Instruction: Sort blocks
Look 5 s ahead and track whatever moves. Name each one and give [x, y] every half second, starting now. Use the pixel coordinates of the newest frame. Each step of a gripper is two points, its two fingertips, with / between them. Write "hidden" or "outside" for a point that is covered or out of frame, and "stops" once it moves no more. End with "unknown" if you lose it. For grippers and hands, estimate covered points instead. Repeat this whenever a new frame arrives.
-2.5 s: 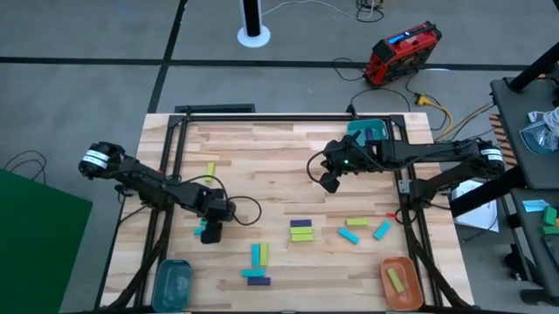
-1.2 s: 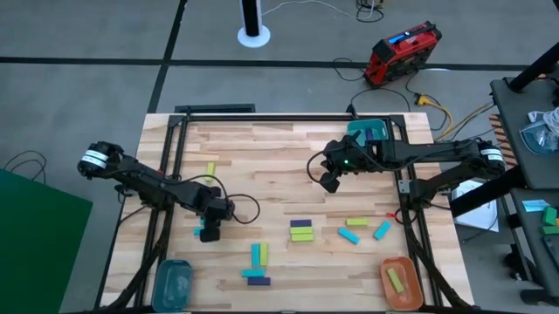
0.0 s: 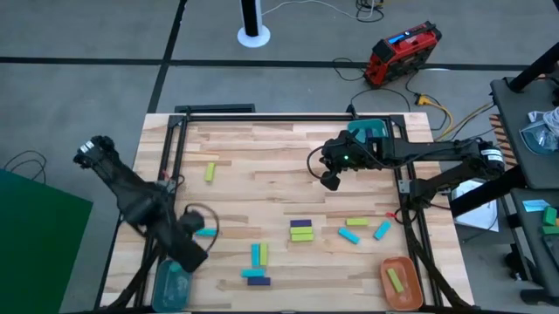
cyan block: [181, 258] hidden hidden hidden hidden [175, 290] stops
left gripper: [183, 255]/[178, 262] [174, 279]/[178, 285] [171, 285]/[179, 291] [170, 286]/[180, 292] [171, 280]/[182, 287] [177, 257]/[189, 265] [189, 218]/[202, 224] [201, 178]/[215, 184] [205, 164]/[219, 168] [204, 167]/[218, 170] [205, 170]/[216, 172]
right gripper: [330, 167]/[341, 174] [330, 167]/[341, 174] [330, 166]/[341, 173] [330, 166]/[341, 173] [329, 162]/[341, 169] [328, 158]/[340, 164] stops

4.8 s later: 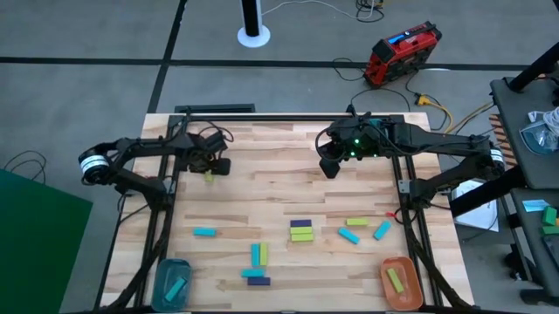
lime green block: [210, 172] [210, 172] [211, 172] [238, 156] [257, 153] [267, 160] [277, 162] hidden hidden hidden [328, 188]
left gripper: [204, 169]/[218, 171] [206, 170]/[216, 172] [208, 170]/[216, 172] [234, 152]/[240, 157] [254, 149]/[260, 156] [265, 155]/[269, 165] [275, 158]/[278, 167] [281, 160]/[284, 169] [283, 157]/[286, 171] [282, 156]/[285, 169] [280, 154]/[283, 167]
right gripper: [328, 157]/[341, 163] [328, 157]/[341, 163] [328, 157]/[341, 163] [320, 153]/[329, 162] [304, 149]/[311, 160] [283, 158]/[291, 166] [277, 160]/[285, 167] [280, 161]/[285, 167] [280, 161]/[286, 167] [301, 171]/[307, 177] [328, 183]/[334, 188]

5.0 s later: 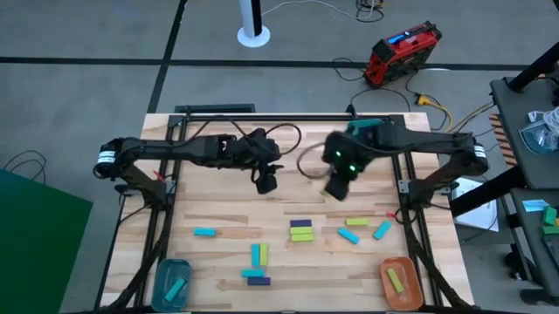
lime green block: [328, 188] [358, 238] [390, 272] [399, 284] hidden [393, 297] [391, 297] [391, 297] hidden hidden [391, 297]
left gripper: [280, 154]/[283, 167] [277, 152]/[279, 164] [276, 152]/[279, 164] [276, 152]/[279, 164] [276, 152]/[279, 164] [276, 151]/[279, 163] [276, 151]/[279, 163] [276, 151]/[279, 163] [275, 151]/[278, 164] [267, 155]/[266, 168] [255, 156]/[252, 169]
right gripper: [328, 183]/[334, 188] [357, 233]/[364, 237] [388, 268]/[395, 271] [396, 284]/[403, 287] [393, 290]/[401, 292] [391, 292]/[399, 293] [388, 292]/[401, 294] [390, 292]/[403, 293] [385, 287]/[397, 290] [362, 251]/[374, 255] [337, 210]/[349, 215]

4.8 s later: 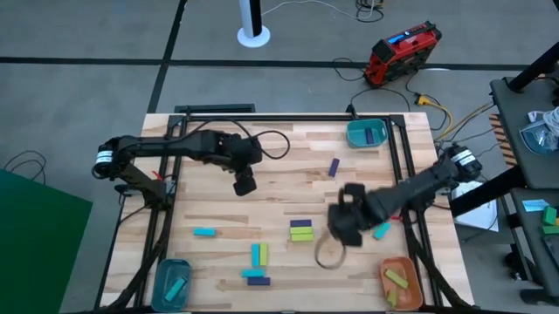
dark purple block: [334, 167] [334, 167] [334, 167] [334, 168] [336, 167] [335, 161] [344, 145] [361, 128] [359, 135] stops
left gripper: [257, 158]/[253, 171] [252, 154]/[251, 166] [248, 149]/[248, 162] [243, 145]/[245, 157] [234, 142]/[237, 155] [225, 140]/[230, 151] [220, 138]/[226, 149] [220, 138]/[226, 149] [220, 138]/[226, 149] [229, 142]/[230, 155] [227, 160]/[228, 173]
right gripper: [338, 218]/[350, 223] [335, 198]/[347, 202] [331, 178]/[345, 182] [329, 163]/[342, 165] [332, 166]/[340, 164] [331, 160]/[339, 158] [339, 144]/[347, 142] [356, 127]/[364, 125] [356, 128]/[368, 126] [351, 128]/[364, 130] [348, 129]/[358, 134]

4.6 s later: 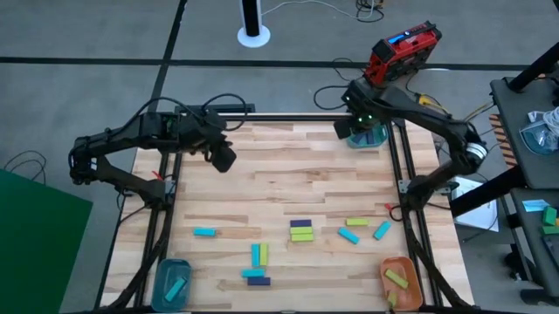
cyan block: [204, 232] [204, 232] hidden hidden hidden hidden hidden hidden hidden [185, 261] [179, 274]
left gripper: [231, 143]/[231, 156] [226, 165]/[227, 177] [217, 198]/[216, 211] [209, 219]/[208, 232] [205, 225]/[204, 238] [205, 227]/[204, 237] [207, 229]/[206, 237] [210, 231]/[209, 239] [207, 237]/[206, 244] [185, 258]/[184, 266] [178, 271]/[178, 279]
right gripper: [350, 128]/[362, 131] [347, 129]/[357, 135] [344, 132]/[354, 138] stops

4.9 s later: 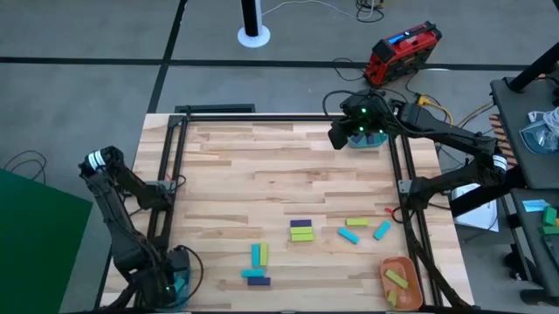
left gripper: [178, 271]/[178, 279] [178, 269]/[178, 278] [178, 267]/[178, 277] [198, 247]/[200, 259] [233, 205]/[239, 217] [250, 160]/[259, 168] [250, 129]/[259, 136] [242, 119]/[250, 128] [234, 109]/[242, 120] [230, 114]/[238, 124] [226, 120]/[234, 128]
right gripper: [341, 131]/[351, 138] [341, 131]/[351, 138] [341, 131]/[351, 138] [341, 131]/[351, 138] [331, 134]/[340, 143] [319, 154]/[325, 164] [311, 179]/[315, 189] [305, 197]/[308, 208] [300, 216]/[300, 228] stops

